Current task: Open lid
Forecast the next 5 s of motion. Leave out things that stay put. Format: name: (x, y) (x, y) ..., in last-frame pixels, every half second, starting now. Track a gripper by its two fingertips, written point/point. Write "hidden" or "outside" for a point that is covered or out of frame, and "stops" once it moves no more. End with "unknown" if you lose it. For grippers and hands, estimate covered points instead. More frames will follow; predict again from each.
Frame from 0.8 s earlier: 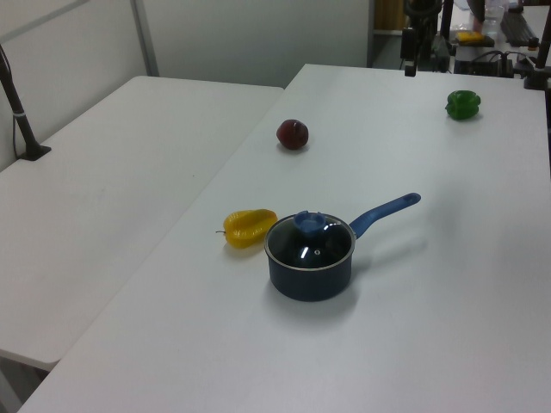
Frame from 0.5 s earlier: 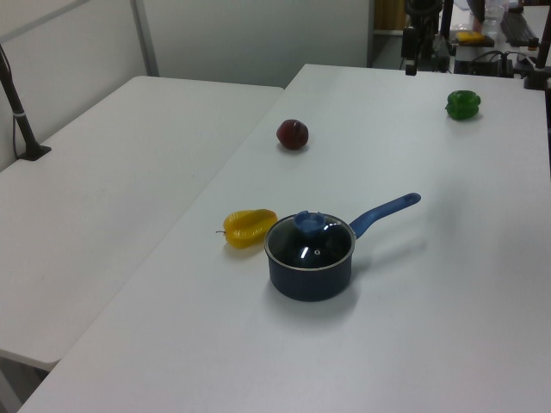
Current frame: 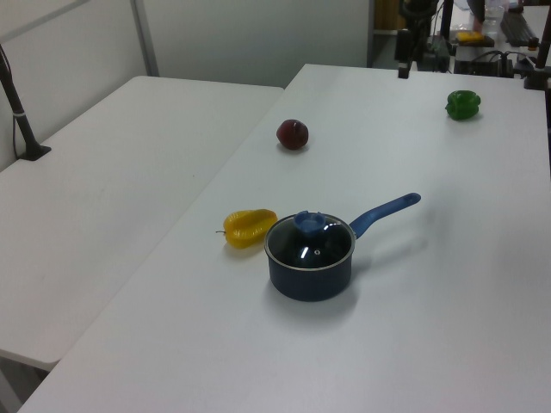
glass lid with blue knob: (310, 239) (310, 239) (310, 239) (310, 239) (310, 239) (310, 239) (310, 239) (309, 235) (317, 202) (340, 163) (360, 154)
gripper: (418, 62)/(404, 78) (370, 92)/(360, 109) (336, 150)/(328, 172) (317, 192)/(309, 218) (315, 207)/(308, 234) (315, 215)/(308, 239) (313, 215)/(307, 237) (311, 217)/(307, 235) (321, 188)/(314, 205) (341, 134)/(330, 146) (367, 136)/(355, 146)

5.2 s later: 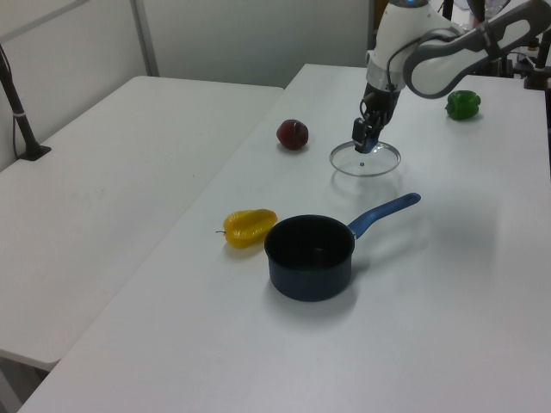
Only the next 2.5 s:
gripper: (372, 141)/(359, 151) (375, 149)/(362, 158) (373, 144)/(355, 158) (371, 120)/(352, 136) (397, 83)/(382, 103) (436, 61)/(422, 80)

